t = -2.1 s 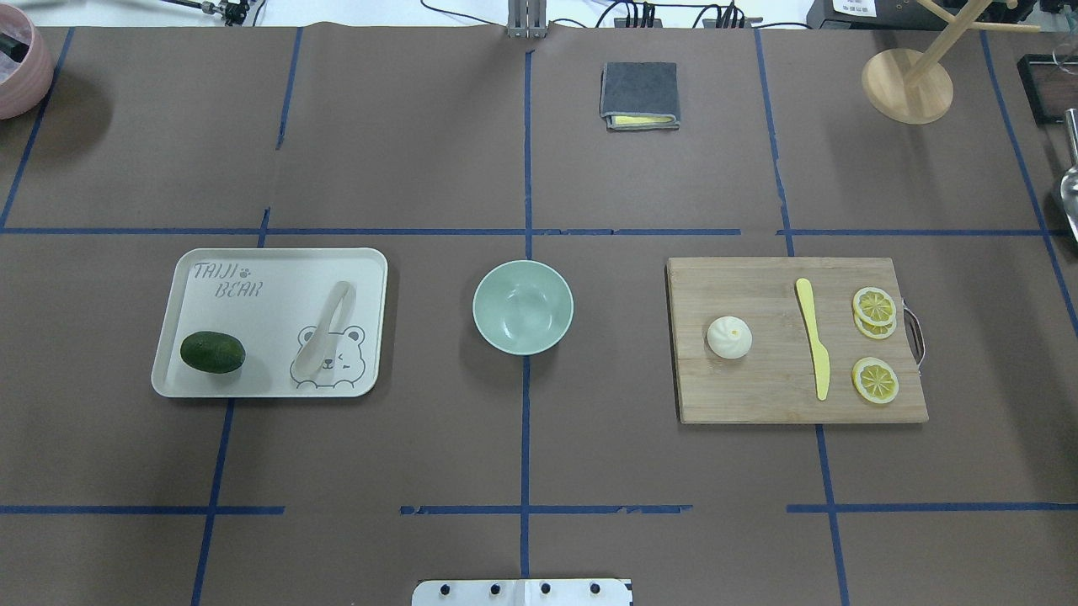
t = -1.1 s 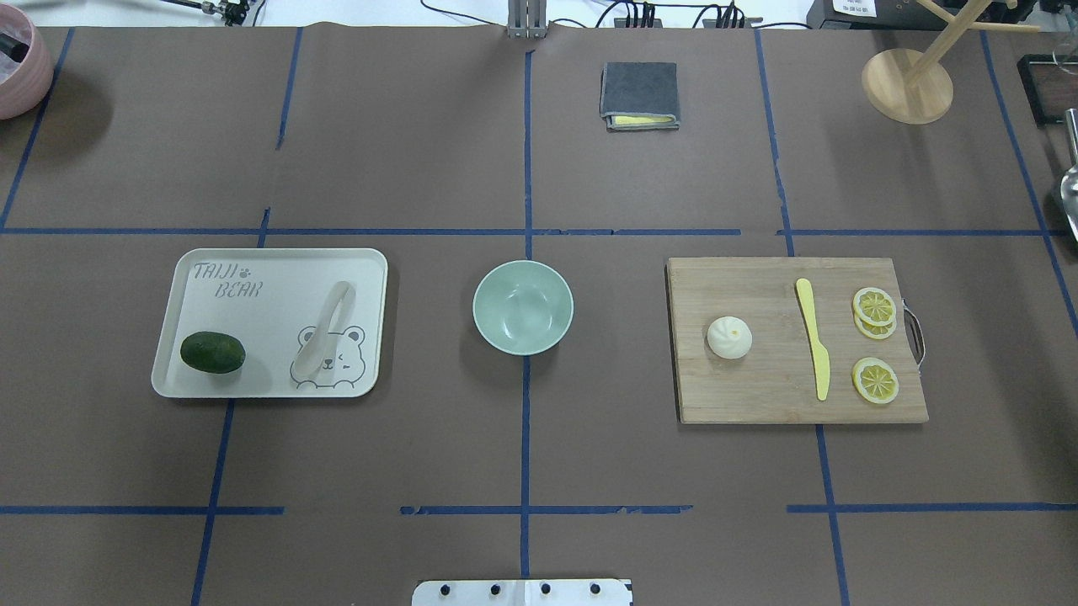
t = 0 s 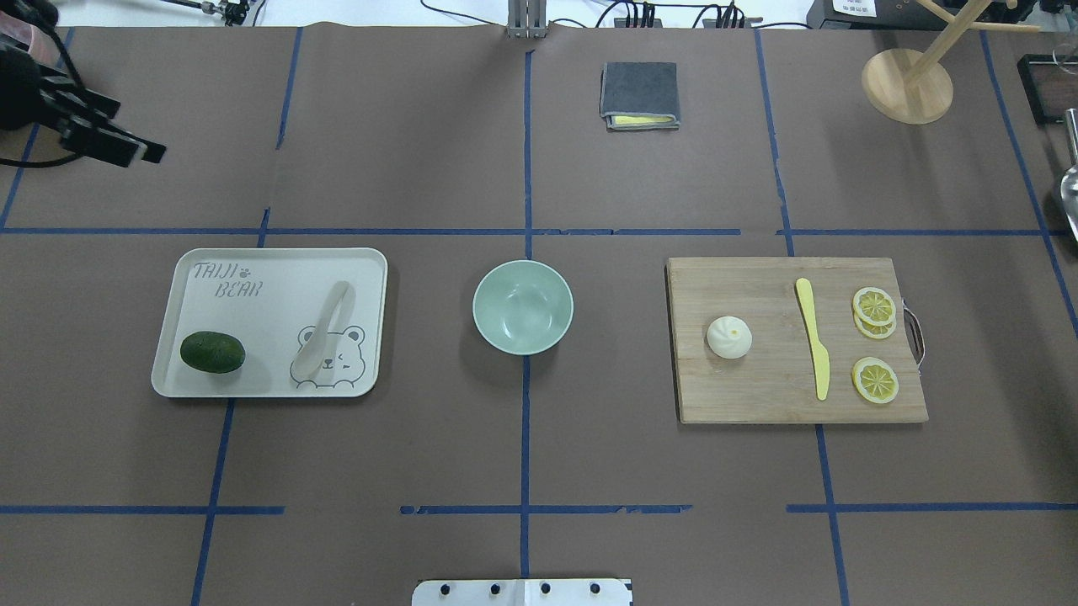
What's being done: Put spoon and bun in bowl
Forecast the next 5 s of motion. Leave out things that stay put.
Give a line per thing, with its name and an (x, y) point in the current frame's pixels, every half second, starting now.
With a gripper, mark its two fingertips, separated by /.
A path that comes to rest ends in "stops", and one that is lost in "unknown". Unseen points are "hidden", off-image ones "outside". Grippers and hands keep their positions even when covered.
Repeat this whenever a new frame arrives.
white ceramic spoon: (320, 335) (320, 335) (320, 335) (320, 335) (320, 335) (321, 334) (345, 314) (393, 297) (478, 276) (503, 292) (512, 298)
robot's left gripper: (114, 111)/(156, 153) (236, 207)/(286, 234) (288, 270)/(340, 293) (299, 294)/(345, 316) (310, 307)/(344, 323) (327, 312)/(340, 318) (349, 297)/(359, 301) (401, 266)/(412, 264) (464, 262)/(474, 257) (499, 277)/(509, 271) (485, 285)/(525, 270)

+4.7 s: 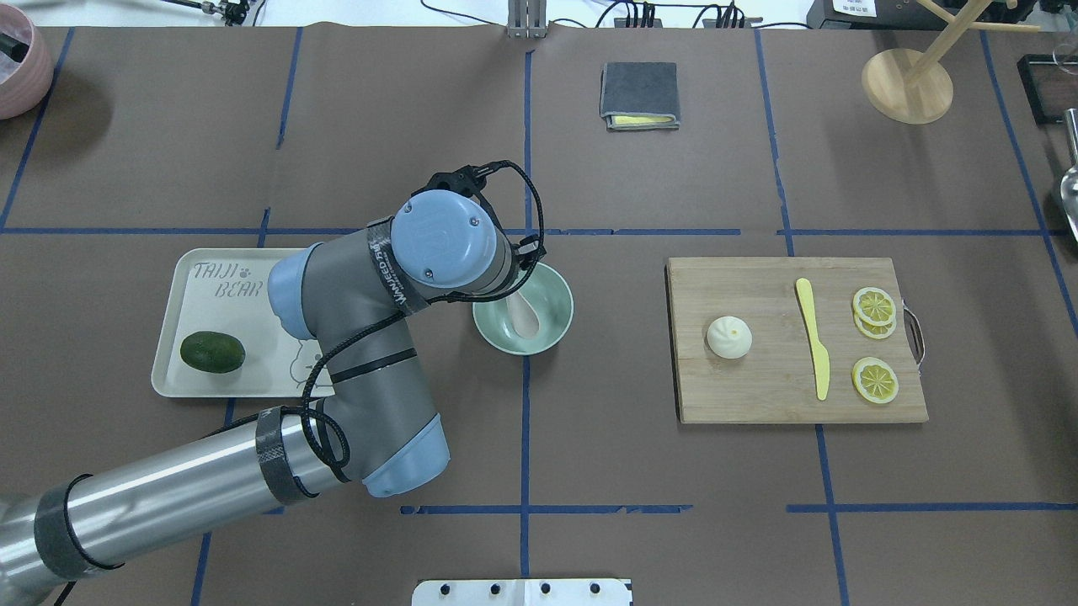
white steamed bun: (728, 337) (728, 337) (728, 337) (728, 337) (728, 337) (728, 337) (728, 337) (728, 337) (716, 333) (675, 321) (630, 315)
robot's left gripper: (499, 279)/(514, 272) (463, 290)/(520, 274) (362, 247)/(428, 265) (184, 166)/(249, 194) outside/(26, 174) outside outside stops
robot's right gripper: outside outside outside (966, 182)/(1024, 169) (774, 204)/(836, 198) (708, 261)/(771, 254) (696, 317)/(758, 306) (698, 337)/(751, 327) (715, 335)/(733, 331) (688, 319)/(693, 318) (580, 301)/(586, 301)

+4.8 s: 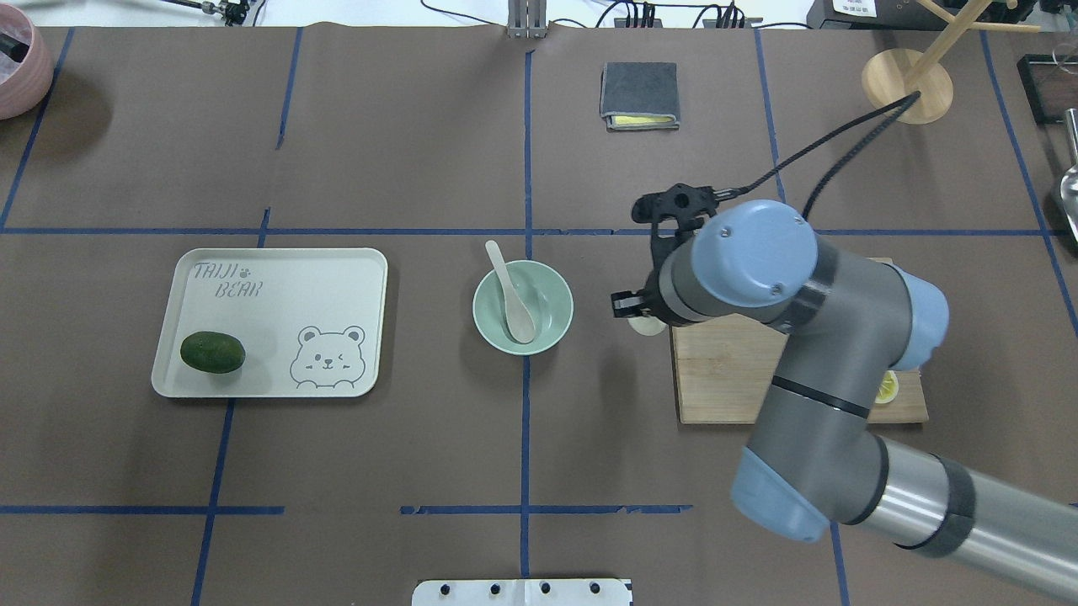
white steamed bun: (649, 313) (595, 319) (542, 325) (531, 327) stops
robot's right gripper: (619, 305)/(625, 304) (530, 307)/(534, 307) (527, 318)/(532, 317) (505, 308)/(557, 303) (615, 226)/(679, 212) (845, 170)/(906, 146) outside outside outside stops

